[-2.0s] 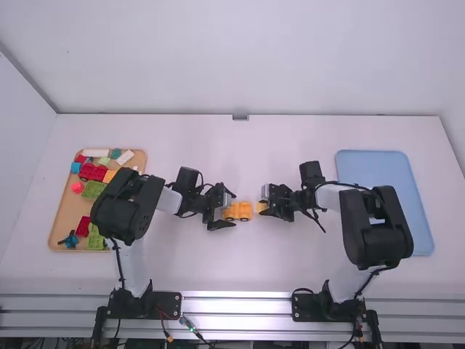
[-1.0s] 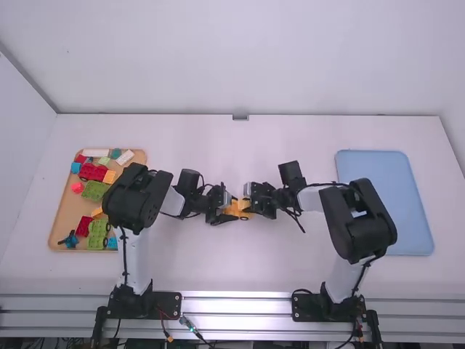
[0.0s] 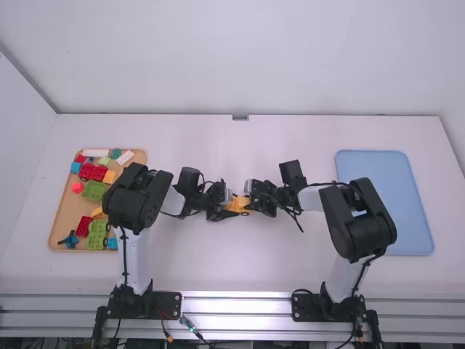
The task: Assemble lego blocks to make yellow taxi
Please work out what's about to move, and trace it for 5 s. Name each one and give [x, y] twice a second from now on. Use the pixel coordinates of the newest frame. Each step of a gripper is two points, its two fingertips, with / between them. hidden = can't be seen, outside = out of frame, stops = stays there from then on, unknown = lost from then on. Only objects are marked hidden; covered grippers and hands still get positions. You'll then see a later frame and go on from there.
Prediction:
robot's right gripper: [245, 206]/[245, 199] [244, 207]/[245, 200] [241, 209]/[242, 202] [244, 209]/[244, 202] [243, 214]/[245, 193] [241, 198]/[242, 192] [242, 201]/[242, 201] [240, 205]/[240, 205] [236, 202]/[236, 202] [238, 205]/[238, 205] [245, 196]/[245, 196]

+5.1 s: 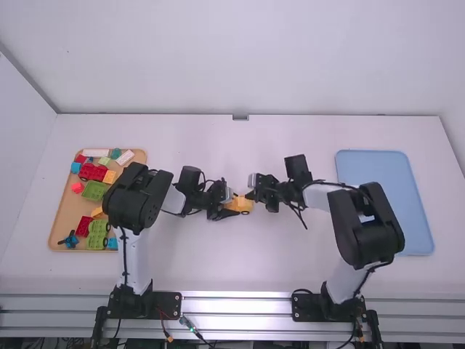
robot's left gripper: [237, 197]/[238, 212] [237, 197]/[238, 212] [236, 196]/[238, 212] [236, 196]/[238, 211] [236, 192]/[239, 218] [218, 191]/[226, 216] [156, 158]/[184, 172] [82, 153]/[117, 148] [85, 151]/[116, 149] [97, 163]/[124, 166] [96, 173]/[114, 174]
robot's right gripper: [246, 197]/[246, 197] [246, 201]/[246, 201] [245, 201]/[245, 201] [242, 199]/[243, 191] [242, 200]/[247, 172] [243, 198]/[249, 172] [242, 194]/[249, 167] [242, 193]/[249, 166] [241, 188]/[250, 161] stops

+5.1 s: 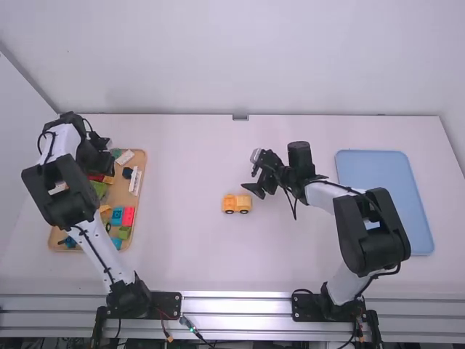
yellow lego brick: [110, 177] [110, 177] [110, 177] [110, 177] [115, 175] [142, 169] [169, 162] [194, 156] [207, 157] [215, 157] [216, 159]
robot's left gripper: [98, 174]/[114, 175] [104, 177]/[117, 178] [106, 178]/[119, 180] [108, 179]/[118, 180] [110, 182]/[117, 183] [108, 164]/[116, 164] [143, 151]/[150, 153] [201, 158]/[205, 163] [216, 160]/[218, 168] [218, 158]/[220, 165] [220, 159]/[221, 167]
robot's right gripper: [242, 184]/[253, 159] [242, 185]/[253, 160] [242, 185]/[253, 160] [242, 185]/[253, 160] [242, 184]/[253, 159] [238, 182]/[249, 157] [229, 173]/[242, 148] [226, 167]/[228, 143] [222, 171]/[217, 151] [220, 170]/[216, 151] [217, 165]/[213, 150]

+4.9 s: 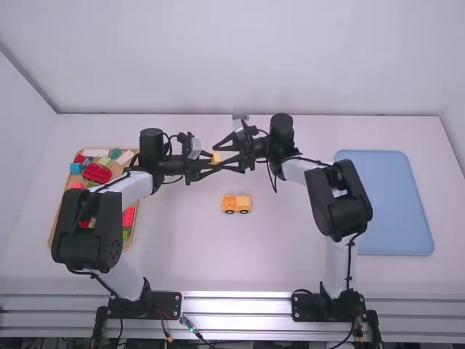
yellow lego brick: [216, 159] [216, 159] [216, 158] [219, 158] [222, 165] hidden hidden [202, 203] stops
robot's left gripper: [220, 159]/[221, 167] [220, 159]/[221, 166] [219, 150]/[223, 175] [208, 159]/[220, 178] [157, 161]/[178, 166] [109, 164]/[135, 157] [110, 165]/[135, 158] [102, 169]/[128, 160] stops
robot's right gripper: [217, 166]/[214, 149] [216, 162]/[214, 152] [215, 161]/[213, 153] [216, 154]/[217, 149] [220, 165]/[223, 160] [205, 178]/[207, 170] [203, 192]/[203, 185] [200, 207]/[200, 200] [196, 204]/[196, 197] [196, 206]/[197, 195] [195, 211]/[197, 186]

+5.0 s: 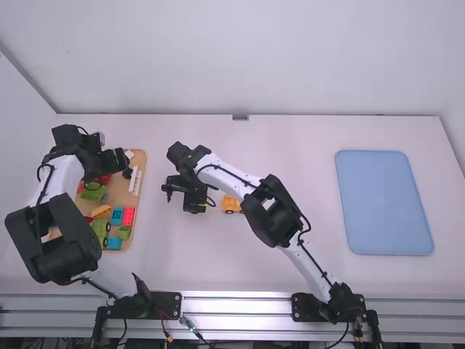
robot's left gripper: [103, 171]/[129, 161] [119, 162]/[143, 161] [132, 154]/[158, 158] [143, 159]/[166, 169] [188, 174]/[203, 195] [190, 185]/[203, 208] [194, 190]/[205, 210] [197, 198]/[205, 213] [199, 201]/[204, 211] [199, 202]/[203, 208] [199, 197]/[206, 200]
robot's right gripper: [195, 211]/[197, 186] [207, 190]/[212, 167] [211, 168]/[220, 145] [226, 165]/[241, 140] [261, 182]/[281, 160] [267, 181]/[290, 160] stops

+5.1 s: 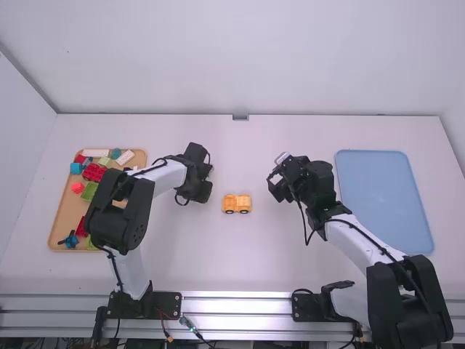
yellow lego brick: [201, 199] [201, 206] [197, 207] [194, 207] stops
robot's left gripper: [199, 197]/[206, 199] [197, 209]/[202, 203] [193, 213]/[193, 203] [192, 219]/[193, 194] [181, 196]/[198, 173] [175, 154]/[200, 169] [189, 161]/[193, 187] [196, 177]/[194, 204] [195, 179]/[196, 207] [196, 190]/[199, 216] [195, 198]/[197, 218]
robot's right gripper: [268, 179]/[290, 158] [268, 179]/[290, 158] [268, 179]/[290, 158] [268, 179]/[290, 158] [268, 179]/[290, 158] [268, 179]/[290, 158] [264, 180]/[285, 158] [256, 188]/[271, 161] [252, 197]/[261, 169] stops

